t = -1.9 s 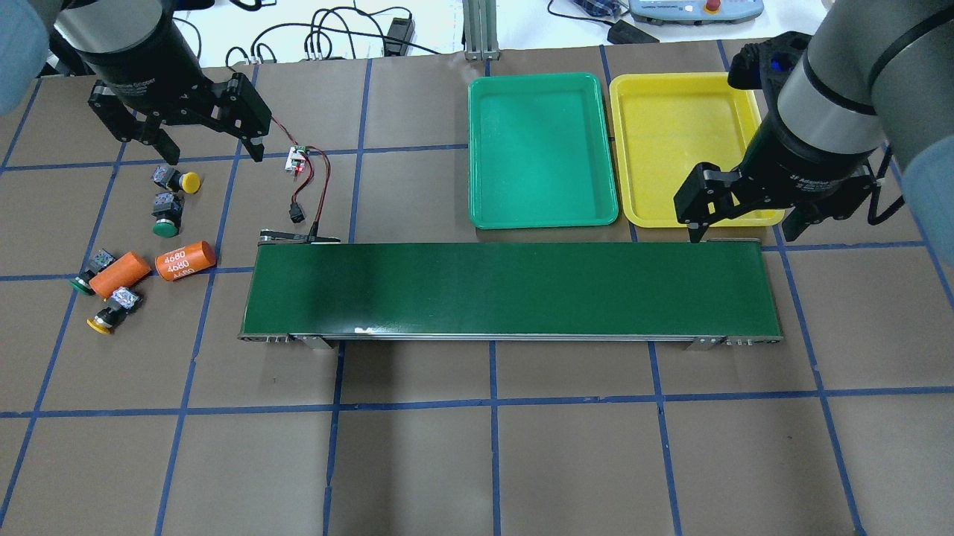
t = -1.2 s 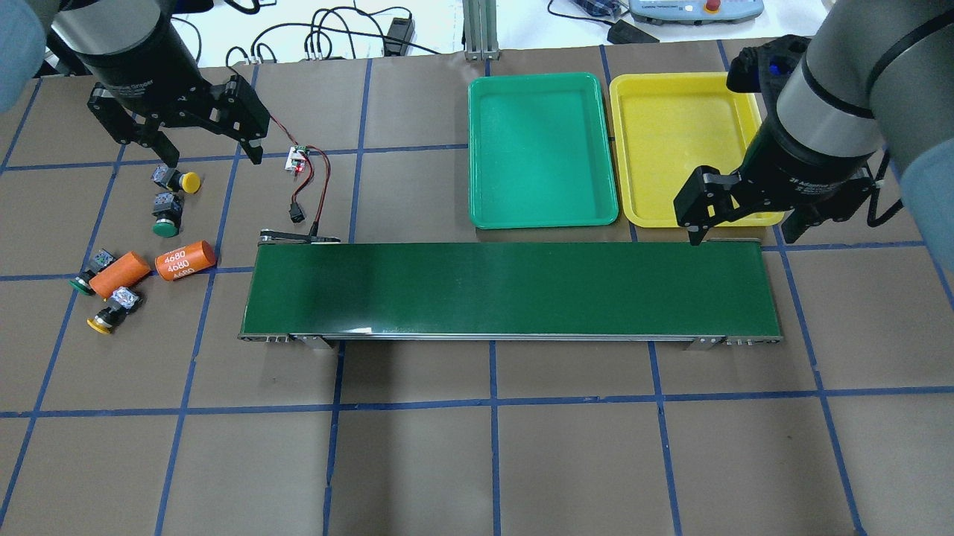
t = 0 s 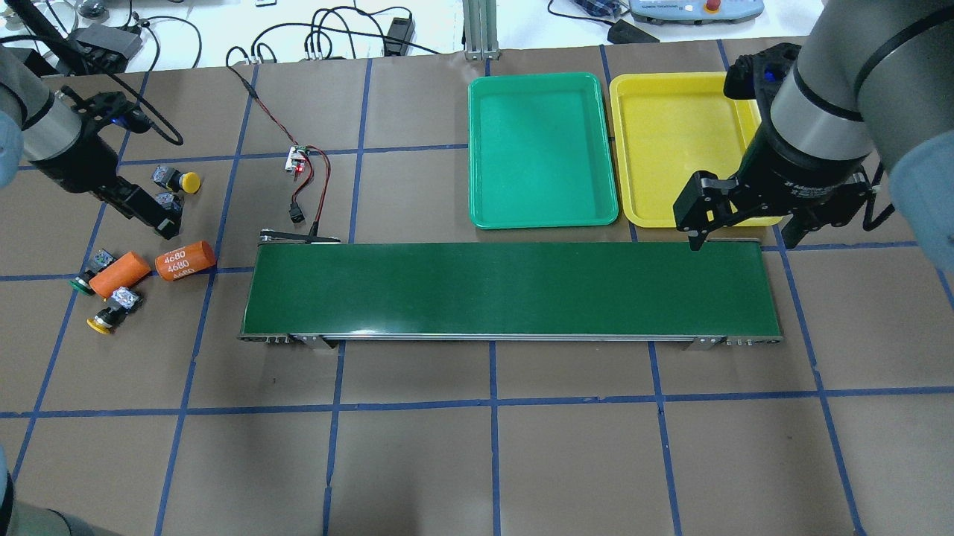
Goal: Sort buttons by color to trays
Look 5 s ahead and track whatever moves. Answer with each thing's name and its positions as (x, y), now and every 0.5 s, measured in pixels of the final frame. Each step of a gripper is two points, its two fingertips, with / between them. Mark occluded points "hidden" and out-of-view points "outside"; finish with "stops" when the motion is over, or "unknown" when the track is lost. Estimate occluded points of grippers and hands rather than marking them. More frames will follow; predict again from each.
orange cylinder marked 4680: (185, 261) (185, 261) (185, 260) (183, 253) (203, 243) (265, 257) (284, 277) (296, 283) (306, 284) (318, 284) (329, 284)
robot's left gripper: (135, 213)/(172, 231) (162, 221)/(177, 255) (178, 239)/(186, 274) (180, 243)/(185, 263) (199, 230)/(203, 254) (264, 248)/(265, 275) (282, 265)/(283, 293) (258, 225)/(267, 276) (134, 202)/(161, 241) (101, 192)/(141, 207) (117, 209)/(161, 207)

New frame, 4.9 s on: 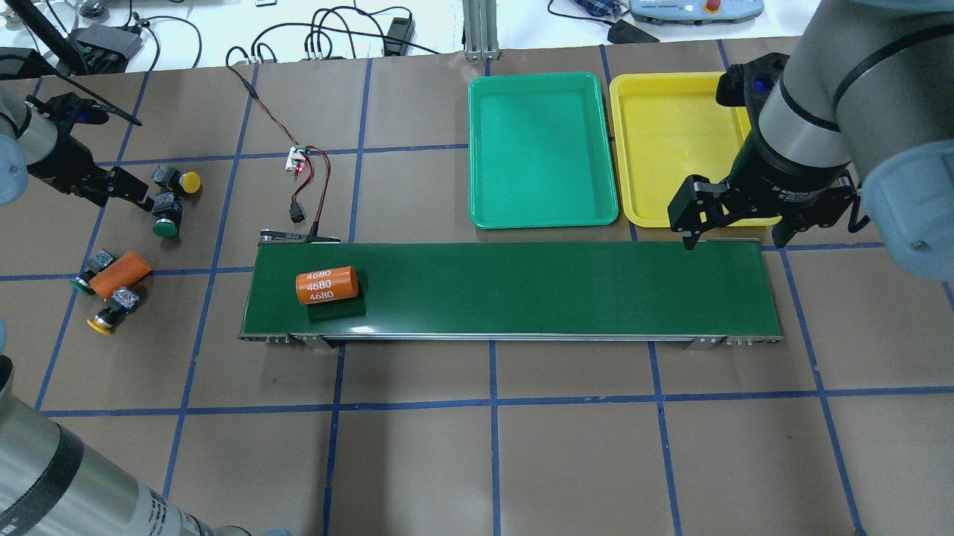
orange cylinder marked 4680: (326, 284) (337, 284) (350, 284) (364, 284) (376, 284) (388, 284) (400, 284) (411, 284) (418, 284) (433, 284) (445, 284)
green push button: (167, 214) (167, 214) (167, 214) (167, 214) (167, 214) (170, 212) (173, 210) (210, 207) (248, 216) (288, 266) (312, 282)
robot's left gripper: (111, 207)/(155, 207) (134, 210)/(177, 207) (149, 207)/(191, 203) (154, 204)/(196, 201) (156, 206)/(197, 203) (170, 208)/(192, 206) (169, 202)/(189, 201) (200, 195)/(222, 194) (265, 229)/(289, 226) (287, 264)/(311, 261) (293, 268)/(327, 261)

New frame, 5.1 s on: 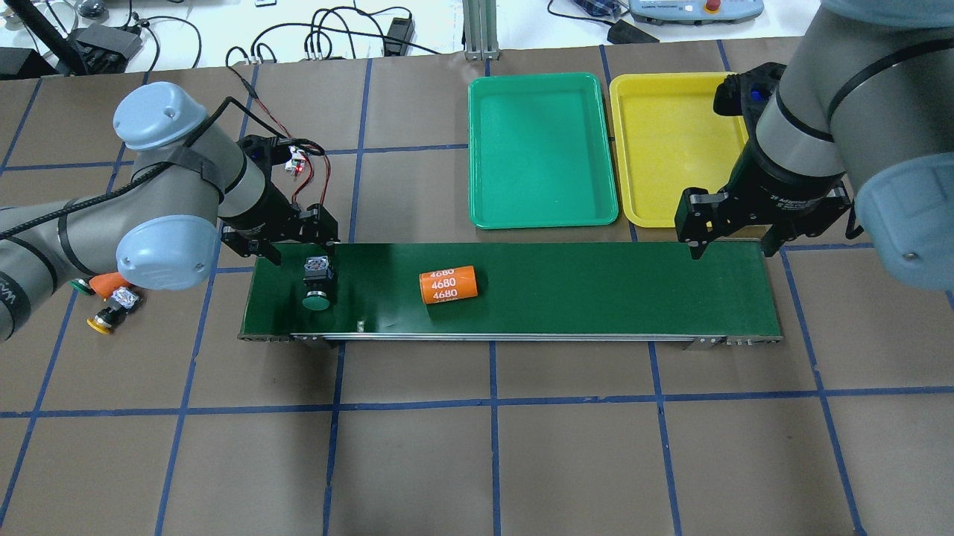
orange cylinder marked 4680: (449, 284) (460, 284) (471, 284) (482, 284) (490, 283) (500, 283) (513, 283) (526, 283) (536, 283) (546, 283) (558, 283)
green push button: (317, 283) (329, 283) (339, 283) (350, 283) (359, 283) (368, 283) (381, 283) (392, 283) (402, 283) (412, 283) (424, 283)
plain orange cylinder: (119, 275) (119, 275) (119, 275) (119, 275) (119, 275) (119, 275) (116, 267) (142, 237) (227, 242) (268, 258) (289, 263)
robot's left gripper: (284, 259)/(329, 250) (220, 203)/(276, 197) (124, 232)/(166, 244) (107, 248)/(130, 278) (114, 246)/(135, 277) (126, 258)/(142, 281) (127, 257)/(136, 275) (163, 224)/(166, 247) (251, 236)/(248, 263) (293, 247)/(288, 275) (313, 247)/(308, 275)

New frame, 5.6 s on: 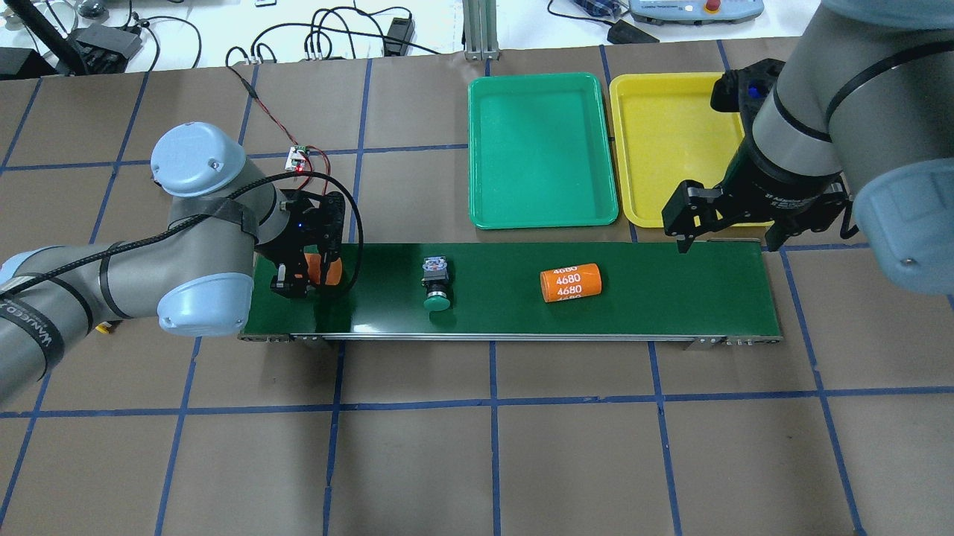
orange cylinder marked 4680: (571, 283) (582, 283) (590, 281) (604, 281) (618, 281) (630, 281) (642, 281) (650, 281) (660, 281) (674, 281) (689, 281)
green push button: (437, 283) (448, 283) (455, 283) (468, 283) (481, 283) (493, 283) (505, 283) (513, 283) (523, 283) (538, 283) (554, 283)
plain orange cylinder: (312, 270) (321, 268) (328, 268) (341, 269) (354, 269) (365, 270) (377, 270) (384, 270) (394, 270) (407, 271) (421, 271)
yellow push button: (113, 310) (113, 310) (113, 310) (113, 310) (113, 310) (113, 310) (114, 313) (112, 308) (156, 283) (218, 275) (276, 284)
robot's left gripper: (317, 243)/(313, 283) (291, 220)/(289, 270) (172, 215)/(181, 266) (95, 243)/(120, 275) (101, 262)/(134, 281) (104, 288)/(136, 307) (114, 299)/(135, 311) (120, 284)/(135, 292) (203, 251)/(224, 255) (280, 263)/(304, 263) (292, 281)/(317, 280)
robot's right gripper: (684, 245)/(765, 243) (682, 246)/(763, 244) (681, 244)/(761, 243) (680, 244)/(760, 242) (667, 236)/(742, 234) (614, 237)/(683, 232) (566, 243)/(631, 238) (546, 255)/(607, 251) (520, 263)/(579, 259) (511, 271)/(568, 265) (532, 279)/(581, 276)

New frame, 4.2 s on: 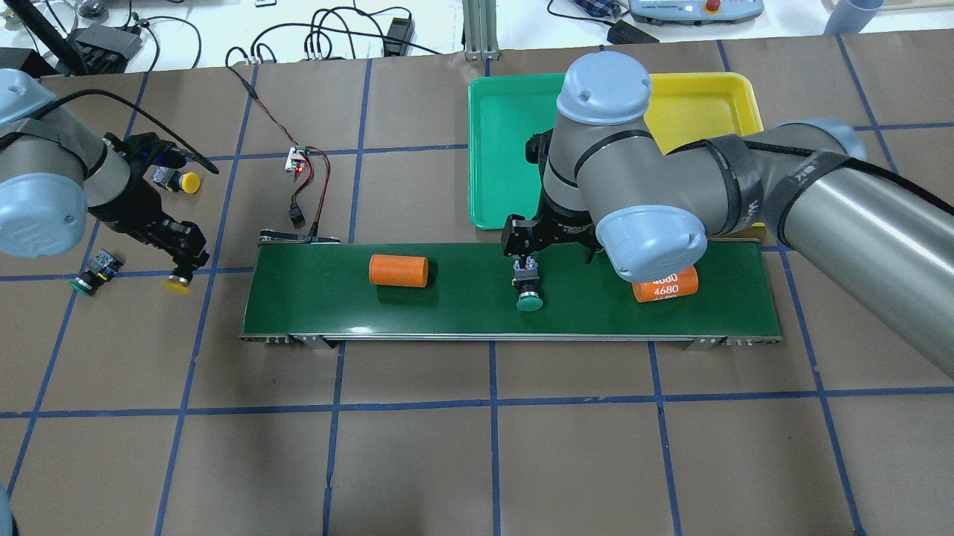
orange cylinder marked 4680: (665, 281) (680, 281) (695, 281) (708, 281) (720, 281) (733, 280) (744, 280) (755, 280) (765, 280) (795, 280) (838, 280)
green push button: (528, 283) (544, 283) (561, 283) (563, 252) (566, 218) (570, 185) (574, 184) stops
plain orange cylinder: (398, 271) (412, 271) (427, 271) (438, 271) (450, 270) (462, 270) (472, 270) (483, 270) (493, 270) (502, 271) (511, 271)
yellow push button: (183, 270) (241, 278) (299, 287) (318, 289) (329, 289) (340, 289) (350, 289) (360, 289) (370, 289) (380, 289) (389, 289)
green push button: (95, 271) (95, 271) (95, 271) (95, 271) (95, 271) (95, 271) (94, 269) (93, 267) (132, 253) (198, 251) (271, 259)
robot's left gripper: (244, 248)/(267, 250) (287, 274)/(312, 273) (292, 274)/(317, 273) (231, 221)/(286, 218) (123, 214)/(167, 222) (63, 244)/(96, 264) (75, 258)/(105, 277) (94, 266)/(108, 275) (123, 247)/(139, 252) (220, 252)/(242, 252) (274, 264)/(297, 261)
robot's right gripper: (512, 267)/(569, 261) (518, 272)/(574, 266) (543, 284)/(578, 282) (547, 262)/(572, 262) (557, 193)/(582, 194) (555, 179)/(577, 180) (569, 178)/(591, 179) (565, 177)/(601, 178) (567, 155)/(622, 156) (613, 151)/(682, 153) (641, 168)/(719, 170)

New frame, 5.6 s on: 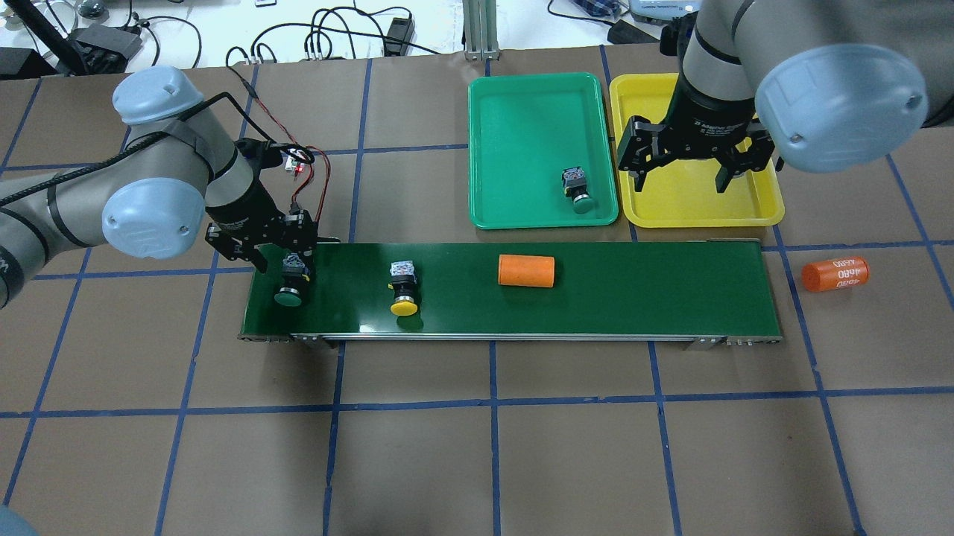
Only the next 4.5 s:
plain orange cylinder: (526, 271) (539, 271) (548, 270) (557, 270) (570, 270) (577, 270) (593, 270) (604, 270) (613, 270) (622, 270)
yellow push button: (404, 289) (415, 289) (425, 289) (435, 289) (447, 289) (453, 289) (469, 289) (479, 289) (489, 289) (498, 289)
green push button: (292, 278) (305, 279) (314, 280) (323, 280) (335, 280) (343, 280) (357, 280) (368, 280) (377, 280) (385, 280)
yellow push button: hidden (177, 180) (177, 180) (177, 180) (177, 180) (178, 179) (181, 177) (195, 190) (222, 221) (253, 258)
robot's left gripper: (264, 262)/(306, 257) (201, 188)/(253, 187) (150, 147)/(187, 164) (158, 146)/(166, 182) (166, 154)/(166, 192) (177, 164)/(177, 197) (181, 175)/(183, 191) (193, 191)/(203, 202) (230, 217)/(252, 221) (262, 281)/(287, 276)
robot's right gripper: (643, 185)/(717, 186) (645, 186)/(719, 187) (643, 186)/(718, 187) (646, 189)/(721, 190) (645, 205)/(719, 206) (645, 218)/(717, 219) (636, 219)/(708, 221) (588, 221)/(656, 218) (550, 228)/(614, 229) (507, 241)/(568, 242)

